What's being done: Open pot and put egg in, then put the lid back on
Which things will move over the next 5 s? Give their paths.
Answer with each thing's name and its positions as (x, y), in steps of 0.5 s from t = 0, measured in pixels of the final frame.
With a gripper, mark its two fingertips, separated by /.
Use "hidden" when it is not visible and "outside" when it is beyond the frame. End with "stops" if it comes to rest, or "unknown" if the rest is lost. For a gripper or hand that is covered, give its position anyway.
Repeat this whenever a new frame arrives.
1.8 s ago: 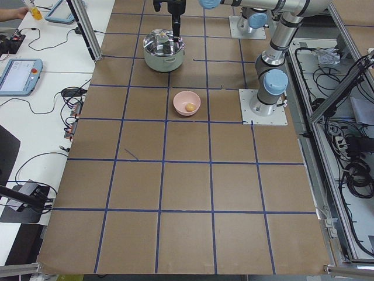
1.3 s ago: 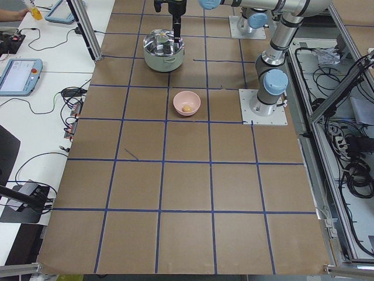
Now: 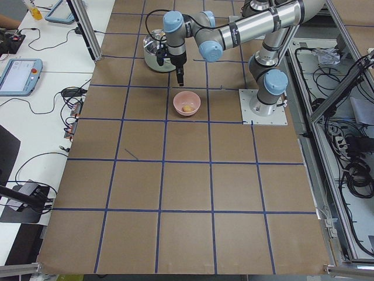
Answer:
robot's left gripper: (182, 85)/(181, 73) (186, 100)/(185, 87) (185, 105)/(186, 93) (183, 108)/(186, 96) (183, 108)/(186, 96) (183, 108)/(187, 97) (183, 109)/(187, 97) (185, 109)/(189, 98) stops

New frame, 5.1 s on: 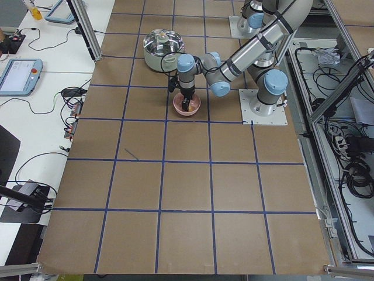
brown egg: (189, 108) (190, 107) (190, 106) (189, 103) (186, 98) (183, 92) (181, 89) (182, 88) (182, 87) (180, 77) (173, 62)
robot's left gripper: (187, 110)/(191, 99) (188, 110)/(191, 102) (188, 109)/(190, 103) (187, 107)/(189, 102) (183, 99)/(185, 93) (179, 93)/(181, 87) (178, 92)/(180, 85) (179, 91)/(180, 84) (180, 91)/(181, 84) (178, 83)/(179, 77) (169, 62)/(170, 56)
robot's right gripper: outside outside outside (164, 8)/outside (161, 27)/(162, 20) (163, 37)/(164, 29) (160, 41)/(162, 33) (160, 41)/(161, 35) (161, 39)/(162, 34) (168, 13)/(168, 9) outside

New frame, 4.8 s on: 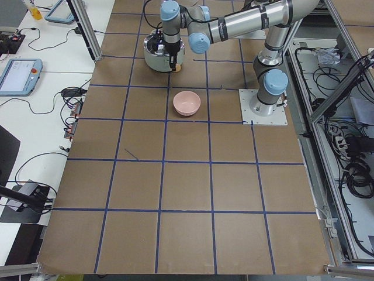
brown egg: (177, 68) (168, 53) hidden hidden hidden hidden hidden hidden hidden hidden hidden
glass pot lid: hidden hidden hidden hidden hidden hidden (165, 28) (163, 35) (162, 39) stops
robot's left gripper: (174, 71)/(175, 65) (164, 52)/(164, 47) (164, 50)/(164, 45) (163, 50)/(164, 42) (165, 52)/(165, 40) (181, 49)/(182, 36) (175, 41)/(177, 30) (178, 43)/(179, 32) (180, 48)/(180, 36) stops
robot's right gripper: outside outside outside outside outside outside (164, 27)/(163, 23) (161, 36)/(161, 32) (160, 38)/(160, 33) stops

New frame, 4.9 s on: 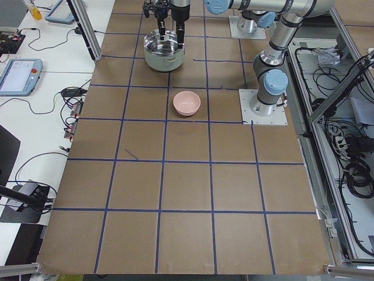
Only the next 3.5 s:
robot's right gripper: (162, 40)/(161, 36) (161, 40)/(160, 36) (167, 26)/(165, 18) (185, 0)/outside outside stops

